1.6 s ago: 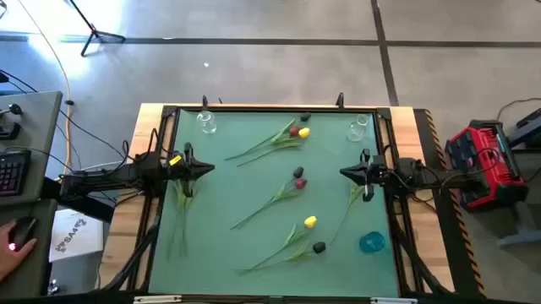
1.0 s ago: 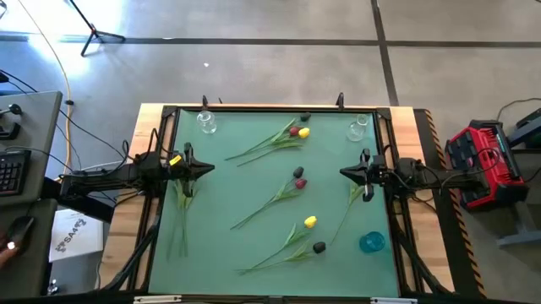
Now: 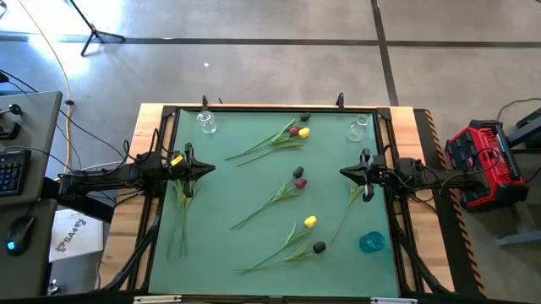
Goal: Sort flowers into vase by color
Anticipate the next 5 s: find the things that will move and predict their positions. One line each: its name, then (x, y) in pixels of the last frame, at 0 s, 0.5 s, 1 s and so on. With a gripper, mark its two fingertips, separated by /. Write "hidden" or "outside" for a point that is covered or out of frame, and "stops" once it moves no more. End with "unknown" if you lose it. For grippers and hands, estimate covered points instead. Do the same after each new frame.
robot's left gripper: (215, 168)/(215, 168) (214, 158)/(214, 158) (213, 158)/(213, 158) (212, 154)/(212, 154) (211, 151)/(211, 151) (216, 151)/(216, 153) (232, 149)/(233, 152) (236, 147)/(239, 153) (234, 148)/(238, 154) (230, 139)/(235, 144) (229, 136)/(234, 141)
robot's right gripper: (340, 171)/(340, 171) (341, 177)/(341, 177) (340, 176)/(340, 176) (344, 165)/(344, 165) (345, 151)/(345, 151) (339, 154)/(339, 154) (342, 149)/(344, 149) (332, 168)/(339, 168) (331, 189)/(337, 189) (331, 192)/(337, 192) (342, 189)/(348, 189)

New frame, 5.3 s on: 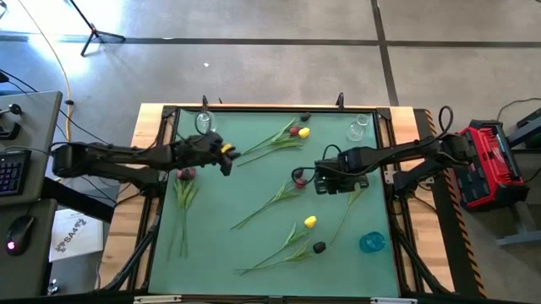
black tulip: (281, 133) (281, 133) (281, 133) (279, 134) (278, 134) (278, 123) (294, 117) (309, 117) (314, 120) (314, 120) (316, 111)
robot's left gripper: (236, 150)/(240, 154) (246, 149)/(251, 153) (261, 133)/(265, 137) (262, 137)/(265, 141) (263, 140)/(263, 140) (264, 132)/(264, 132) (276, 132)/(276, 132) (288, 134)/(288, 134) (292, 136)/(292, 136) (292, 137)/(292, 137) (293, 140)/(293, 140)
robot's right gripper: (332, 192)/(338, 192) (330, 193)/(336, 192) (331, 189)/(337, 188) (332, 191)/(338, 190) (332, 189)/(338, 188) (318, 183)/(323, 182) (305, 145)/(310, 143) (302, 134)/(305, 133) (302, 130)/(306, 128) stops

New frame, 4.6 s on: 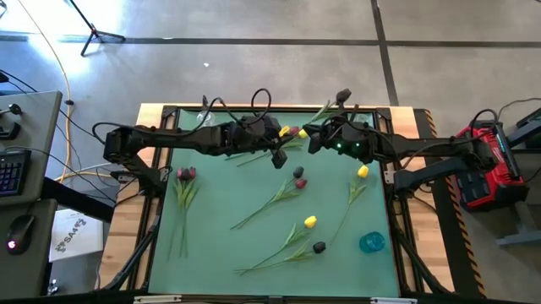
black tulip: (314, 120) (316, 109) (318, 99) (326, 112) (323, 117) (319, 124) (317, 126) (315, 128) (310, 110) (280, 80) (240, 69)
robot's left gripper: (292, 137)/(292, 137) (292, 137)/(292, 137) (294, 120)/(294, 120) (299, 131)/(299, 131) (301, 137)/(303, 141) (303, 139)/(305, 145) (310, 147)/(310, 150) (311, 146)/(311, 149) (308, 133)/(308, 133) (280, 89)/(280, 89) (237, 81)/(237, 81)
robot's right gripper: (304, 126)/(306, 125) (301, 129)/(302, 129) (317, 118)/(319, 119) (312, 115)/(314, 115) (310, 122)/(310, 122) (305, 132)/(305, 132) (303, 138)/(303, 138) (303, 138)/(303, 138) (306, 138)/(306, 135) (320, 135)/(322, 132) (311, 144)/(313, 142)

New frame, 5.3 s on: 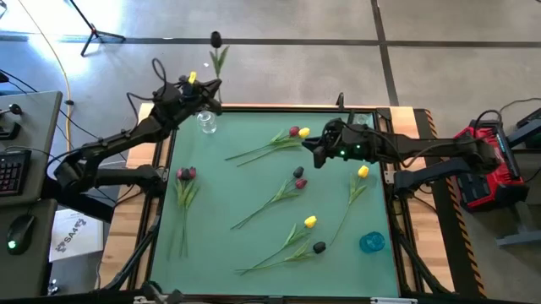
black tulip: (218, 70) (196, 79) (194, 79) (200, 90) (197, 89) stops
robot's left gripper: (220, 80)/(220, 80) (198, 86)/(198, 86) (198, 84)/(198, 84) (202, 102)/(204, 102) (198, 96)/(206, 99) (232, 120)/(236, 125) (257, 134)/(260, 139) (247, 148)/(251, 152) (206, 172)/(210, 174) (183, 182)/(188, 184) (181, 181)/(186, 182)
robot's right gripper: (302, 143)/(305, 141) (300, 140)/(303, 138) (300, 138)/(302, 136) (299, 142)/(302, 140) (303, 153)/(307, 152) (312, 167)/(317, 165) (314, 174)/(319, 171) (323, 179)/(329, 176) (322, 179)/(328, 175) (315, 180)/(320, 175) (315, 182)/(319, 177)

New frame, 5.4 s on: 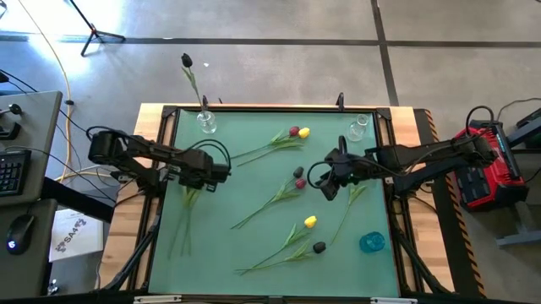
black tulip: (185, 207) (201, 199) (217, 192) (268, 176) (295, 159) (293, 155) (289, 140) (283, 131) (282, 136) (270, 116) (242, 96)
red tulip: (187, 206) (192, 206) (198, 206) stops
robot's left gripper: (188, 183)/(191, 184) (204, 182)/(204, 182) (223, 174)/(223, 174) (280, 147)/(280, 147) (299, 138)/(299, 138) (293, 140)/(293, 141) (274, 124)/(275, 129) (277, 135)/(275, 141) (285, 144)/(284, 149) (281, 133)/(281, 133) (229, 82)/(229, 82)
robot's right gripper: (317, 183)/(321, 178) (319, 184)/(323, 179) (329, 180)/(333, 175) (307, 183)/(309, 178) (295, 160)/(299, 152) (288, 155)/(289, 154) (291, 137)/(291, 137) (284, 128)/(284, 128) (282, 134)/(282, 134) (285, 134)/(286, 132) (304, 128)/(308, 124)

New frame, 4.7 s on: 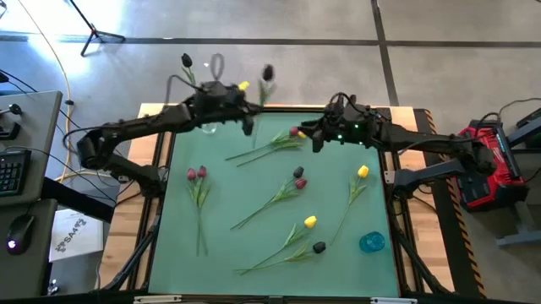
black tulip: (262, 101) (229, 93) (197, 85) (191, 87) stops
robot's left gripper: (263, 107)/(263, 107) (212, 80)/(212, 80) (194, 79)/(194, 79) (195, 89)/(195, 89) (191, 95)/(199, 96) (185, 92)/(198, 95) (188, 95)/(200, 100) (211, 116)/(221, 122) (237, 148)/(245, 155) (247, 164)/(254, 171) (265, 182)/(270, 191)
robot's right gripper: (298, 129)/(301, 126) (304, 129)/(308, 125) (305, 130)/(309, 126) (305, 131)/(309, 127) (314, 137)/(318, 135) (330, 153)/(336, 152) (333, 180)/(338, 178) (329, 185)/(334, 184) (328, 190)/(333, 188) stops

